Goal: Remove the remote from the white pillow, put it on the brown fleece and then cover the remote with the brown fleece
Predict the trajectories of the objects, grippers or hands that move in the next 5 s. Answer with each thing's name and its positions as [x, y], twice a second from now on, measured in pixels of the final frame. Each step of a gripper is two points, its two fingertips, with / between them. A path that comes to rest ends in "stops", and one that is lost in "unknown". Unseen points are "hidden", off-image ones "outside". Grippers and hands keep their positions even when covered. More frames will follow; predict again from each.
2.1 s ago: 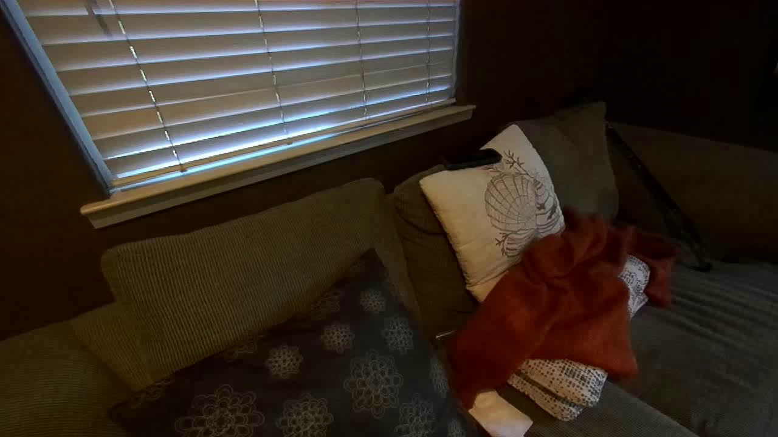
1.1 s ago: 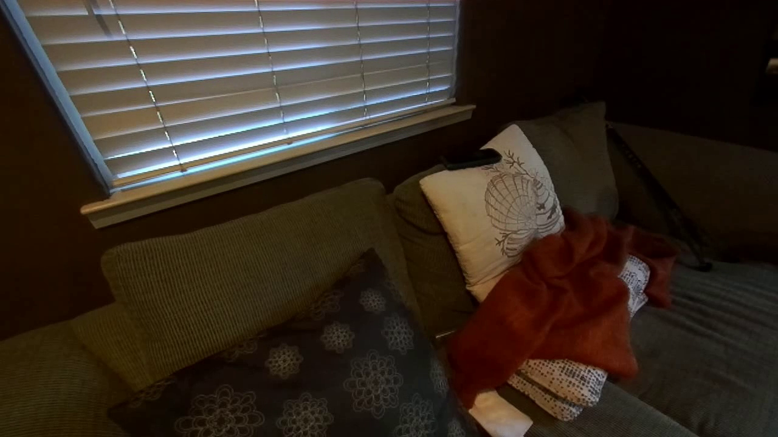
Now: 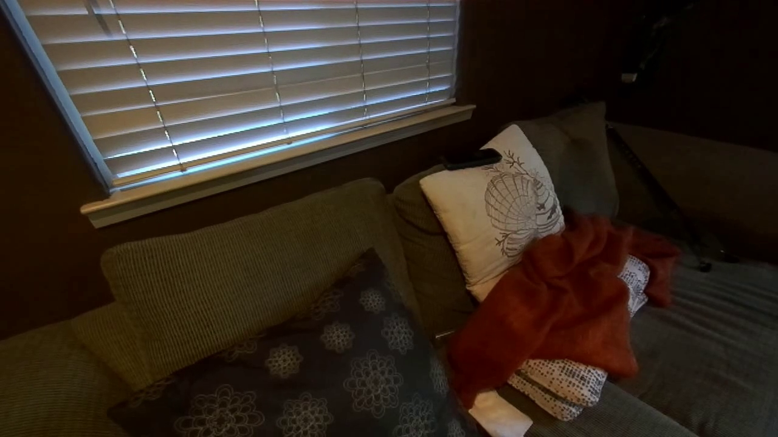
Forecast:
gripper: [642, 87]/[624, 97] [600, 97]/[573, 106] [598, 97]/[570, 106] [583, 106]/[552, 110] [562, 113]/[529, 117] [543, 121]/[518, 127] [518, 121]/[505, 133] [498, 126]/[488, 139] [498, 126]/[488, 140] [493, 134]/[490, 149] [480, 140]/[480, 157]

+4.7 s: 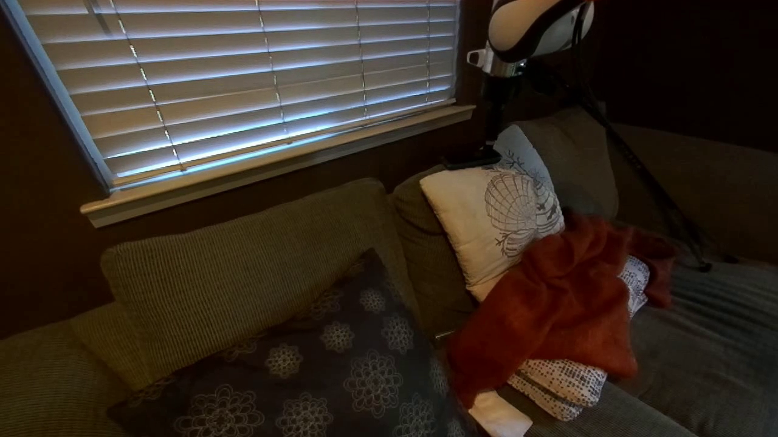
black remote control: [470, 159] [470, 159] [470, 160] [470, 161] [470, 161] [465, 162] [459, 162] [459, 164] [474, 167] [495, 174] [518, 188]
gripper: [490, 136]/[488, 152] [476, 142]/[477, 159] [467, 146]/[469, 164] [461, 150]/[465, 168] [461, 159]/[464, 170] [455, 160]/[458, 171] [442, 163]/[444, 175] [449, 160]/[448, 172] [464, 162]/[460, 174] [487, 167]/[480, 180] [510, 179]/[498, 190]

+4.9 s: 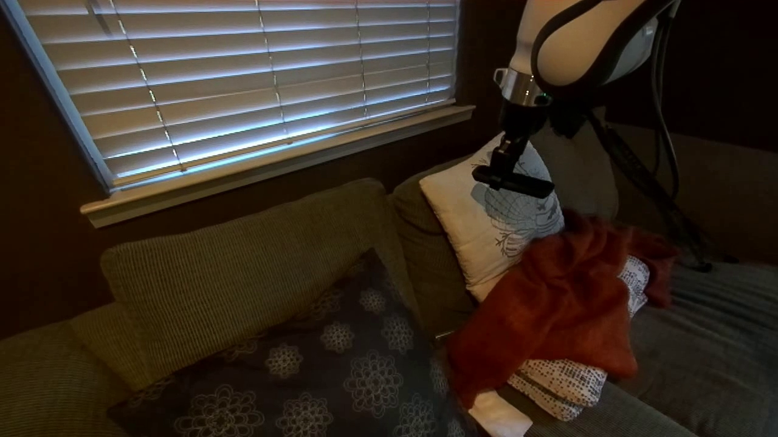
black remote control: [513, 182] [530, 204] [548, 226] [574, 244] [597, 252] [608, 259] [620, 265] [626, 271] [616, 272] [605, 273] [603, 277]
gripper: [506, 176]/[495, 187] [521, 193]/[504, 202] [549, 220]/[527, 227] [574, 242]/[548, 241] [601, 250]/[574, 250] [623, 256]/[595, 255] [631, 260]/[604, 259] [628, 269]/[601, 268] [620, 270]/[594, 269] [607, 269]/[583, 268] [606, 277]/[581, 275]

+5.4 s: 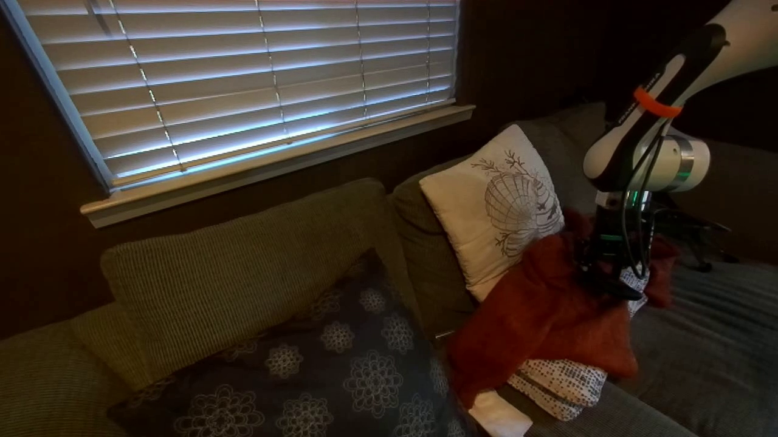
black remote control: [610, 283] [610, 278] [601, 277] [593, 278] [587, 277] stops
gripper: [613, 282]/[588, 281] [614, 277]/[589, 276] [605, 275]/[580, 273] [603, 277]/[578, 276] [599, 271]/[574, 269] [599, 262]/[563, 259] [587, 255]/[550, 251] [580, 250]/[543, 246] [576, 252]/[545, 249] [566, 257]/[554, 256] [560, 256]/[559, 256]

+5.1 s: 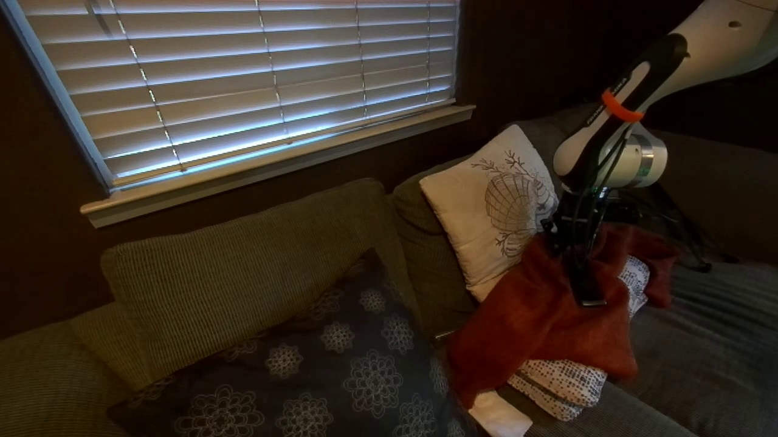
gripper: [559, 256]/[558, 256] [571, 263]/[570, 263] [611, 275]/[609, 275] [635, 277]/[634, 277] [644, 279]/[642, 280] [655, 276]/[633, 279] [648, 266]/[611, 270] [631, 270]/[595, 274] [611, 278]/[585, 282] [600, 287]/[591, 289] [605, 293]/[603, 293]

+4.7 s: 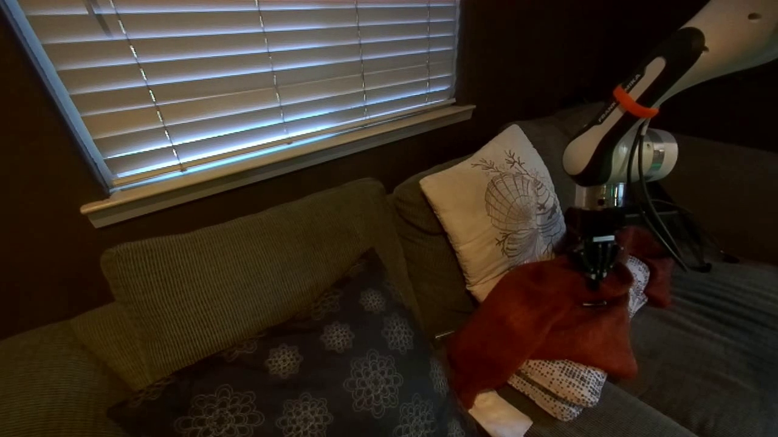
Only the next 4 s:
gripper: [598, 289]/[595, 289] [610, 295]/[609, 296] [625, 299]/[621, 301] [638, 295]/[620, 301] [646, 268]/[619, 281] [664, 224]/[633, 243] [645, 189]/[612, 206] [643, 186]/[604, 192] [657, 194]/[616, 198]

